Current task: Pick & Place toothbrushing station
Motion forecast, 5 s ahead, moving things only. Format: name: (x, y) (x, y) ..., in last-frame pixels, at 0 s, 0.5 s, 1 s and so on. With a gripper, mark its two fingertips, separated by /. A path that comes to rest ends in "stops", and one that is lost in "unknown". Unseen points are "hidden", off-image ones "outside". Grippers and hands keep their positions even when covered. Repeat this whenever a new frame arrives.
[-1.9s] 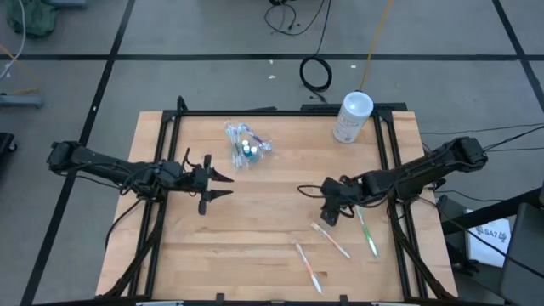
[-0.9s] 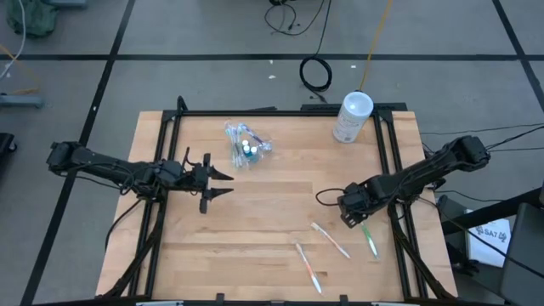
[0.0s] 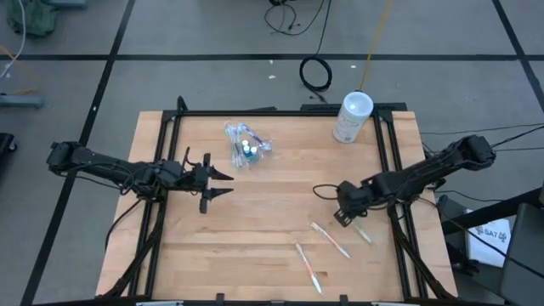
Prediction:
green and white toothbrush: (356, 226) (310, 190) (294, 167) (289, 156) (288, 141) (288, 129) (277, 133) (273, 137) (271, 140) stops
robot's right gripper: (347, 213)/(347, 212) (302, 189)/(302, 188) (290, 160)/(290, 160) (285, 149)/(285, 148) (286, 142)/(287, 141) (294, 123)/(295, 122) (279, 124)/(279, 124) (274, 126)/(274, 126) (273, 131)/(274, 130) stops

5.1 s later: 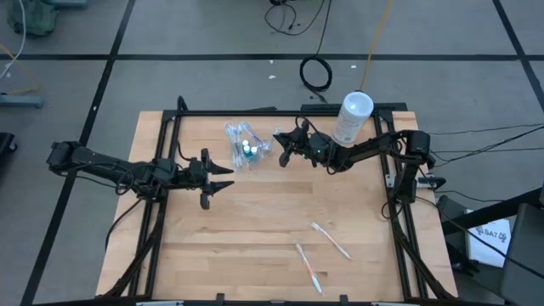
robot's right gripper: (273, 135)/(274, 134) (272, 138)/(276, 133) (273, 134)/(280, 124) (276, 128)/(282, 120) (277, 129)/(284, 120) (278, 129)/(285, 121) (274, 132)/(280, 123) (269, 155)/(272, 144) (288, 186)/(291, 175) (321, 232)/(323, 222) (325, 234)/(326, 224)

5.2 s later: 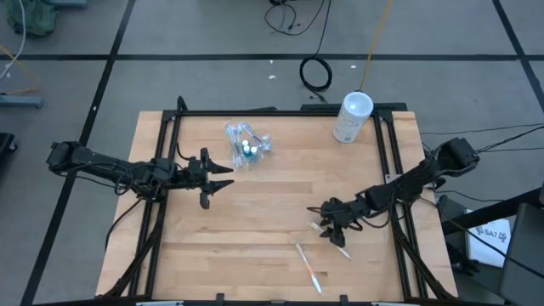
orange and white toothbrush: (331, 241) (329, 238) (316, 225) (291, 201) (276, 186) (276, 186) (276, 187) (269, 181) (247, 166) (234, 156) (232, 150)
robot's left gripper: (234, 170)/(234, 180) (234, 170)/(234, 180) (234, 170)/(234, 180) (235, 171)/(235, 182) (256, 179)/(256, 190) (278, 178)/(279, 189) (279, 181)/(279, 184) (277, 181)/(277, 182) (249, 157)/(250, 158) (228, 146)/(229, 147) (231, 151)/(231, 151)
robot's right gripper: (320, 237)/(320, 227) (321, 231)/(321, 226) (307, 222)/(307, 221) (283, 195)/(283, 195) (272, 180)/(272, 180) (272, 181)/(272, 181) (272, 181)/(272, 181) (274, 179)/(274, 176) (280, 177)/(280, 170) stops

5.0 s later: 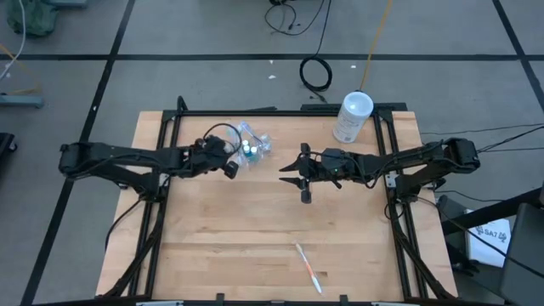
robot's left gripper: (231, 151)/(231, 151) (231, 151)/(233, 152) (228, 147)/(233, 151) (217, 145)/(223, 149) (225, 153)/(229, 157) (228, 154)/(232, 158) (230, 159)/(233, 163) stops
robot's right gripper: (280, 177)/(280, 170) (280, 177)/(280, 170) (280, 177)/(280, 170) (280, 177)/(280, 170) (279, 186)/(278, 179) (289, 226)/(288, 219) (305, 240)/(306, 232) (298, 268)/(298, 256) (300, 261)/(301, 248) stops

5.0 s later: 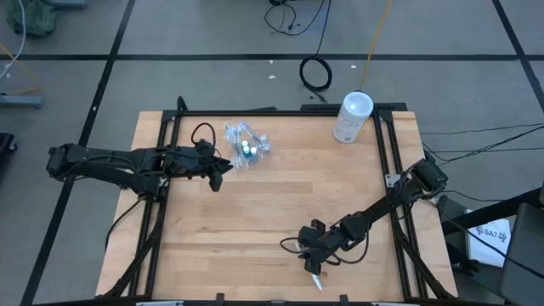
orange and white toothbrush: (309, 266) (308, 258) (286, 217) (268, 159) (269, 126) (269, 125) (267, 128) (264, 137) stops
robot's right gripper: (299, 258)/(301, 248) (296, 245)/(296, 244) (283, 206)/(283, 206) (267, 153)/(267, 153) (280, 103)/(280, 103) (274, 106)/(274, 106) (267, 119)/(267, 119) (263, 133)/(263, 133) (266, 130)/(268, 125) (274, 132)/(278, 124) (297, 140)/(301, 132)

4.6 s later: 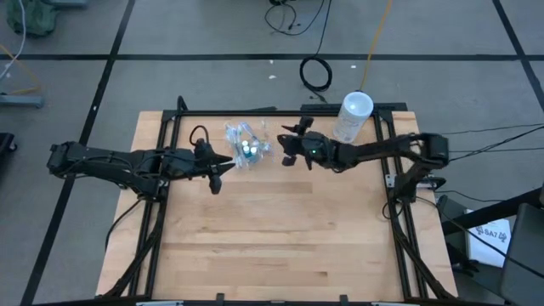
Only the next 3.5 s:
robot's left gripper: (233, 158)/(236, 163) (226, 155)/(228, 160) (221, 157)/(222, 163) (209, 157)/(210, 163) (202, 159)/(202, 166) (202, 160)/(203, 166) (209, 164)/(210, 170) (212, 167)/(212, 173)
robot's right gripper: (277, 134)/(281, 126) (301, 140)/(306, 132) (317, 143)/(321, 134) (335, 158)/(337, 149) (348, 157)/(350, 148) (350, 160)/(353, 152) (345, 168)/(347, 160) (343, 170)/(345, 162)

